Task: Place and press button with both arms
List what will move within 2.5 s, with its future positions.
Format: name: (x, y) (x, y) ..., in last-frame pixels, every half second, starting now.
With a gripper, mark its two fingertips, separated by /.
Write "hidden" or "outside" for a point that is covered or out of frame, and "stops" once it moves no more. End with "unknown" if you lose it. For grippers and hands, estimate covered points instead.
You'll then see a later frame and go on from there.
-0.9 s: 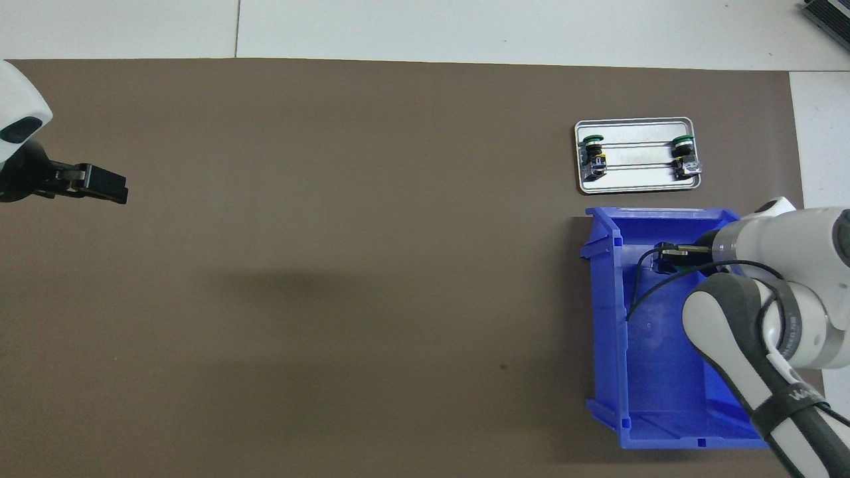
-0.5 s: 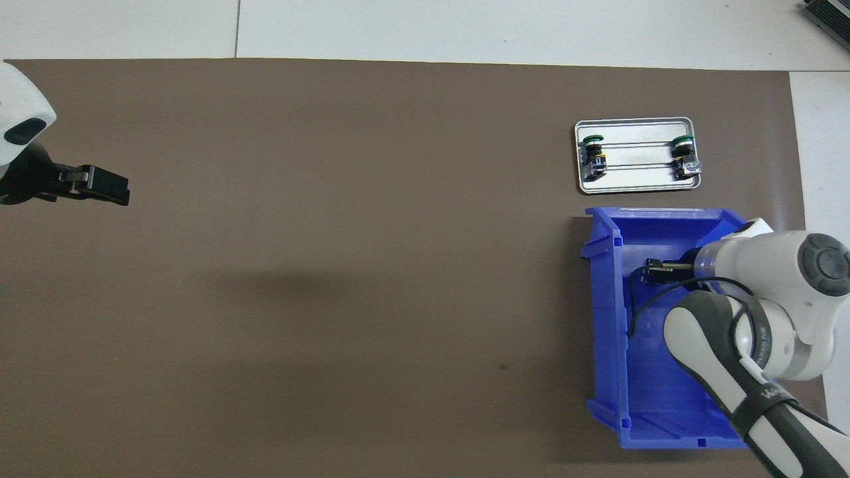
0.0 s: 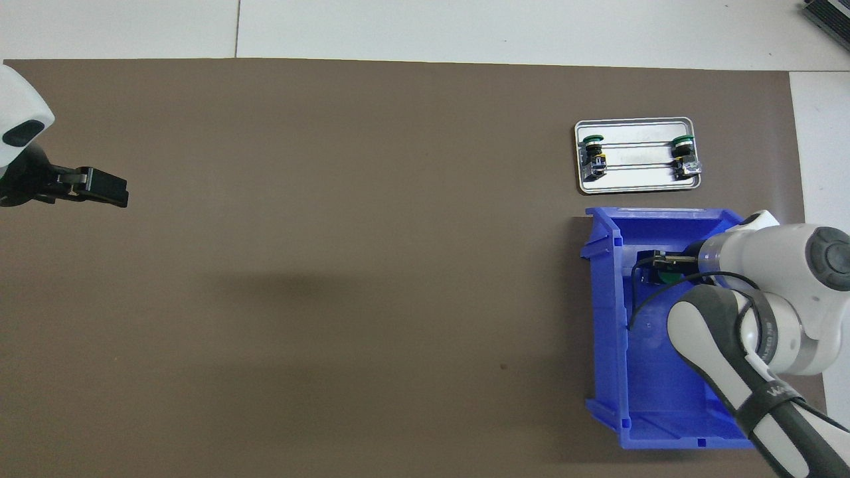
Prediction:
robot's right gripper: (693, 258)/(645, 251) (760, 219)/(699, 212) (764, 226)/(693, 219) (798, 229)/(721, 223) (826, 233)/(748, 232) (819, 234)/(742, 232)

